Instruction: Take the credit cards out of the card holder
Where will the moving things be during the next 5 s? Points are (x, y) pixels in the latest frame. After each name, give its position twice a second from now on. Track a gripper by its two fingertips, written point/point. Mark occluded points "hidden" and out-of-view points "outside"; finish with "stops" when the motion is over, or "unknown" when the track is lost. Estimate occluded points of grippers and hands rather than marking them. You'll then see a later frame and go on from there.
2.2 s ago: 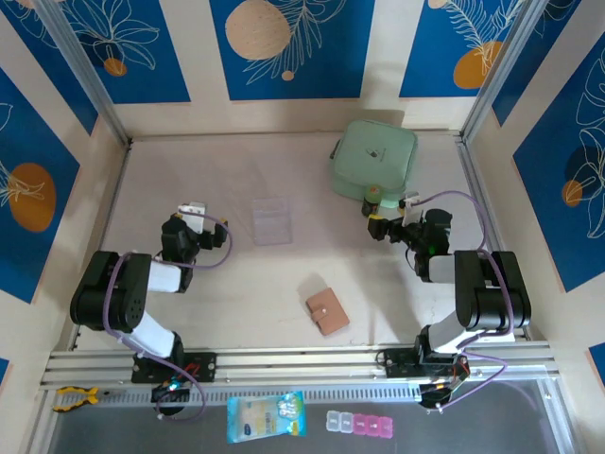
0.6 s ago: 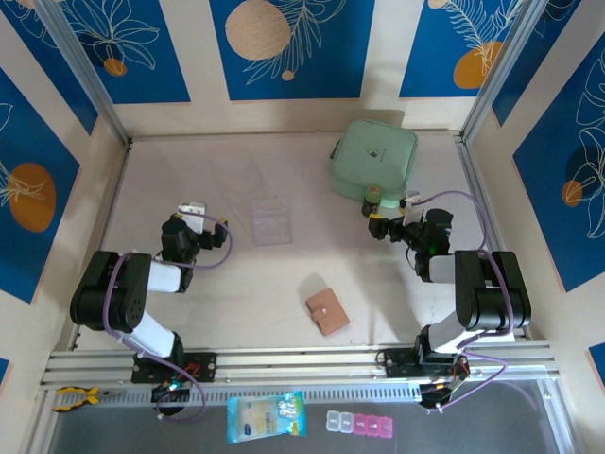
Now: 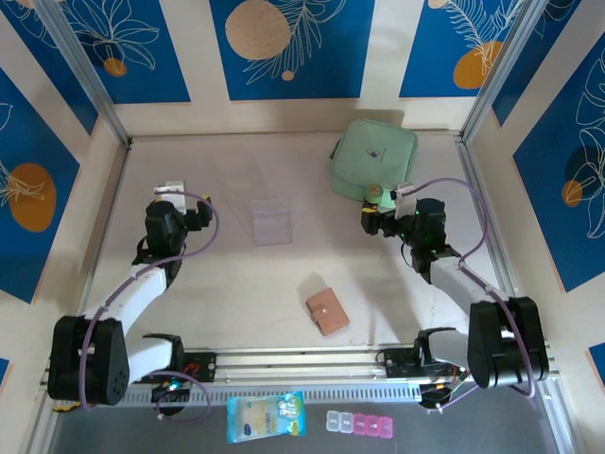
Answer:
clear plastic box: (271, 222) (271, 222) (271, 222) (271, 222) (271, 222) (271, 222) (271, 222) (271, 222) (271, 222) (286, 223) (299, 224)
robot's left gripper: (167, 196)/(199, 193) (207, 208)/(234, 202) (237, 211)/(255, 209) (246, 211)/(256, 210) (252, 207)/(258, 206) (253, 207)/(258, 207) (253, 208)/(259, 207) (253, 215)/(259, 214) (255, 215)/(257, 214) (267, 215)/(268, 215) (289, 214)/(290, 214)
robot's right gripper: (377, 204)/(409, 200) (351, 216)/(380, 210) (352, 220)/(380, 219) (356, 223)/(385, 224) (358, 226)/(387, 227) stops

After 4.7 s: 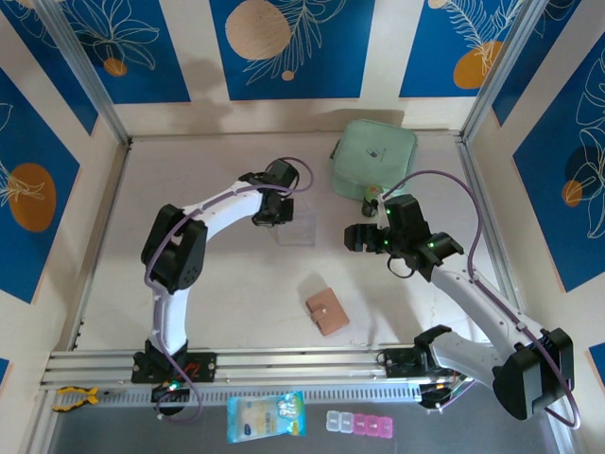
brown leather card holder: (327, 311) (327, 311) (327, 311) (327, 311) (327, 311) (327, 311) (330, 311) (324, 306) (319, 306) stops
robot's left gripper: (281, 214)/(282, 214) (286, 213)/(288, 213) (280, 214)/(285, 213) (275, 202)/(284, 202) (240, 201)/(254, 199) (200, 203)/(218, 202) (196, 215)/(213, 214) stops
robot's right gripper: (361, 227)/(390, 228) (361, 226)/(391, 226) (362, 226)/(392, 227) (353, 240)/(380, 242) (327, 291)/(360, 287) (299, 326)/(332, 320) (297, 327)/(331, 320) (318, 296)/(351, 298) (301, 288)/(334, 285) (304, 296)/(336, 294) (308, 294)/(334, 292)

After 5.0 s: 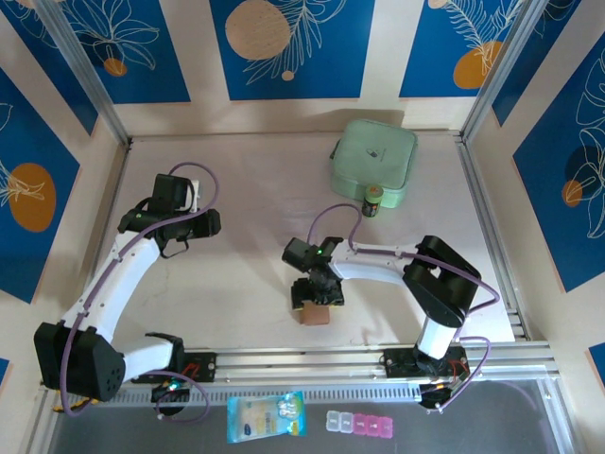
brown leather card holder: (315, 305) (302, 285) stops
robot's left gripper: (195, 219)/(213, 216) (216, 235)/(232, 231) (246, 248)/(257, 244) (274, 257)/(276, 256) (284, 266)/(284, 266) (285, 267)/(285, 267) (287, 271)/(287, 270) (286, 274)/(286, 273) (284, 274)/(284, 274) (284, 270)/(284, 270) (285, 267)/(285, 267)
robot's right gripper: (308, 294)/(334, 292) (297, 275)/(321, 273) (293, 273)/(322, 272) (309, 270)/(331, 270) (307, 269)/(321, 268) (303, 271)/(315, 270) (305, 271)/(313, 270) (306, 271)/(309, 270) (310, 270)/(319, 269) (324, 271)/(333, 270) (320, 274)/(326, 274)

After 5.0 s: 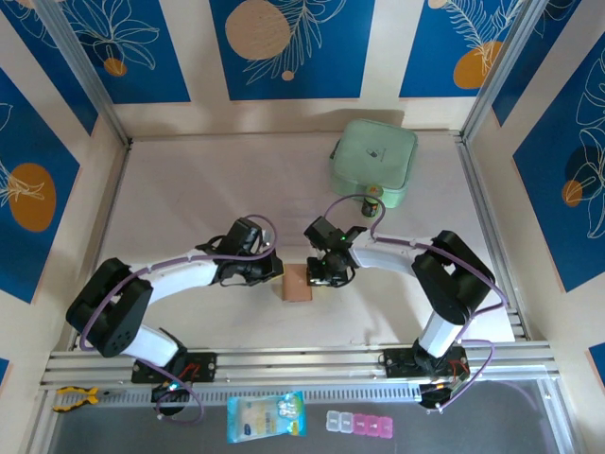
robot's left gripper: (285, 267)/(285, 267) (288, 261)/(288, 261) (283, 254)/(283, 254) (280, 256)/(281, 255) (278, 258)/(280, 257) (275, 260)/(278, 259) (276, 271)/(277, 270) stops
robot's right gripper: (320, 274)/(326, 274) (323, 272)/(325, 272) (324, 269)/(326, 269) (320, 264)/(322, 264) (314, 259)/(316, 259) (308, 257)/(310, 257) (326, 259)/(328, 258) (343, 267)/(345, 267) (345, 270)/(349, 270) (344, 272)/(354, 271) (350, 262)/(364, 262)

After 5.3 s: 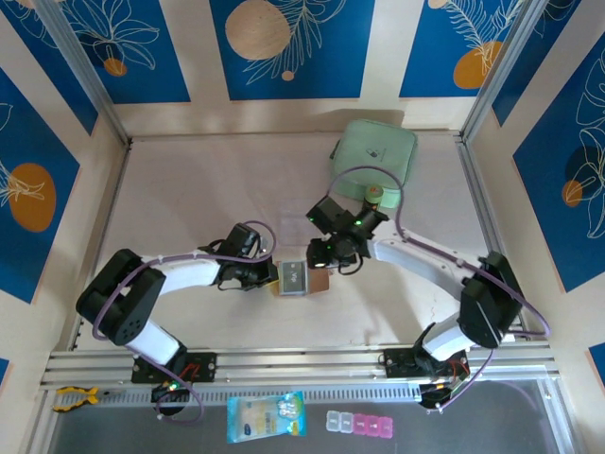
robot's left gripper: (279, 274)/(280, 274) (281, 274)/(281, 274) (281, 274)/(282, 274) (277, 272)/(278, 272) (286, 264)/(287, 264) (291, 271)/(292, 271) stops
robot's right gripper: (323, 251)/(337, 250) (315, 263)/(340, 259) (330, 266)/(357, 263) (329, 270)/(355, 267) (322, 262)/(347, 261) (311, 262)/(324, 263) (307, 265)/(314, 266) (307, 267)/(314, 268) (309, 267)/(317, 268) (313, 268)/(321, 269) (316, 269)/(324, 270)

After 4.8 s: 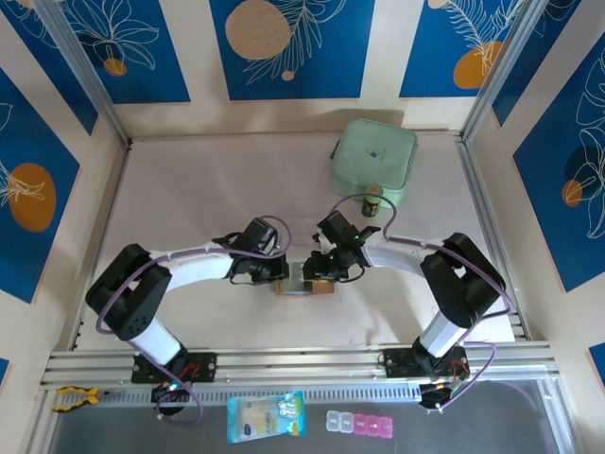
black credit card: (295, 277) (298, 277) (301, 277) (302, 277) (304, 276) (307, 275) (314, 272) (313, 242) (309, 231) (305, 226) (302, 221)
robot's left gripper: (289, 271)/(290, 271) (294, 269)/(295, 268) (293, 271)/(294, 271) (293, 272)/(294, 271) (293, 271)/(294, 271) (293, 271)/(294, 271) (293, 271)/(293, 271) (286, 259)/(287, 258) (265, 249)/(267, 249) (258, 253)/(260, 253) (256, 253)/(257, 253)
robot's right gripper: (314, 269)/(323, 270) (317, 269)/(325, 270) (317, 268)/(324, 269) (315, 268)/(320, 270) (316, 268)/(317, 268) (320, 266)/(321, 266) (329, 263)/(329, 263) (330, 234)/(330, 234) (317, 210)/(317, 209) (315, 211)/(315, 211) (313, 214)/(313, 214)

